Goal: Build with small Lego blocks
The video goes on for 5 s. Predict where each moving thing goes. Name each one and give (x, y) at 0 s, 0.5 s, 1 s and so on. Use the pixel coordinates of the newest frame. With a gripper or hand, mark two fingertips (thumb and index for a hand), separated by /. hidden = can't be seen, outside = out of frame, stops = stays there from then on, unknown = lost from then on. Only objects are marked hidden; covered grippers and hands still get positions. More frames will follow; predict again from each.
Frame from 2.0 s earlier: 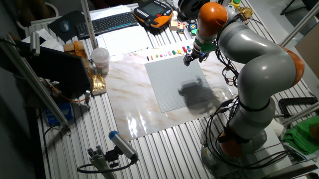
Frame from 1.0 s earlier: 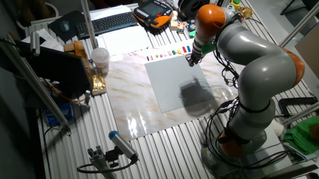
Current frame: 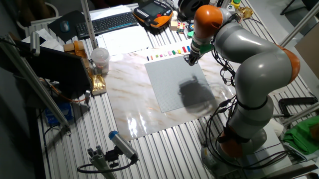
black robot gripper: (192, 65)/(192, 63) (190, 65)/(190, 63) (190, 66)/(190, 63) (189, 67)/(188, 64) (188, 65)/(187, 62) (188, 65)/(187, 62) (188, 65)/(187, 62) (188, 65)/(187, 62) (189, 63)/(188, 60) (189, 61)/(188, 58) (189, 59)/(188, 56)

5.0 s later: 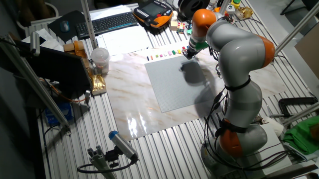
black robot gripper: (189, 59)/(188, 56) (189, 59)/(187, 55) (188, 58)/(187, 55) (188, 58)/(187, 54) (188, 57)/(186, 53) (188, 55)/(186, 51) (188, 54)/(186, 49) stops

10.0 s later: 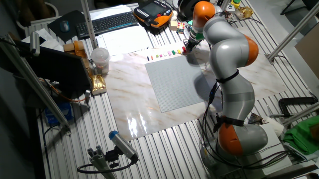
blue Lego brick: (188, 49) (188, 51) (188, 53) (187, 56) stops
black robot gripper: (189, 51)/(188, 47) (189, 53)/(187, 49) (189, 56)/(187, 51) (188, 59)/(186, 54) stops

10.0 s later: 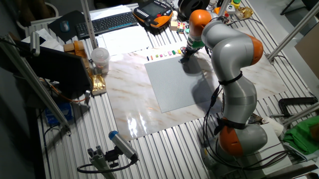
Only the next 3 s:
human hand: outside outside outside outside (122, 3)/(120, 8) (118, 8)/(118, 13) (123, 10)/(123, 15)

